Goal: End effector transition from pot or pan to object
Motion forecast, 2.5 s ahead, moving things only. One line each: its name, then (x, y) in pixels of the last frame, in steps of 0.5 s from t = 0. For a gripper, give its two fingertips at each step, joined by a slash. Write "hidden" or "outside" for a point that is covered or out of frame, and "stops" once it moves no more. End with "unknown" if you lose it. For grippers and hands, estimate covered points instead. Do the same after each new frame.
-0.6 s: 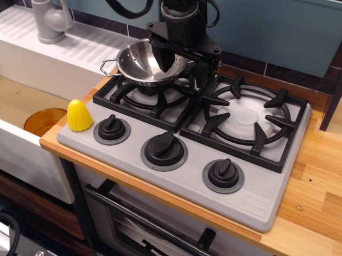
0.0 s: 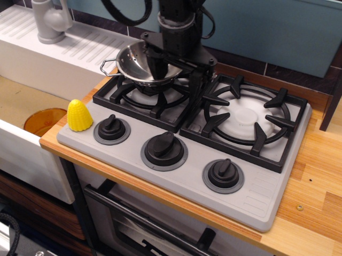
black robot gripper: (158, 82)/(193, 99) (152, 70)/(190, 87) (129, 66)/(164, 83) (91, 75)/(120, 94) (68, 89)/(96, 108) (65, 105)/(94, 125)

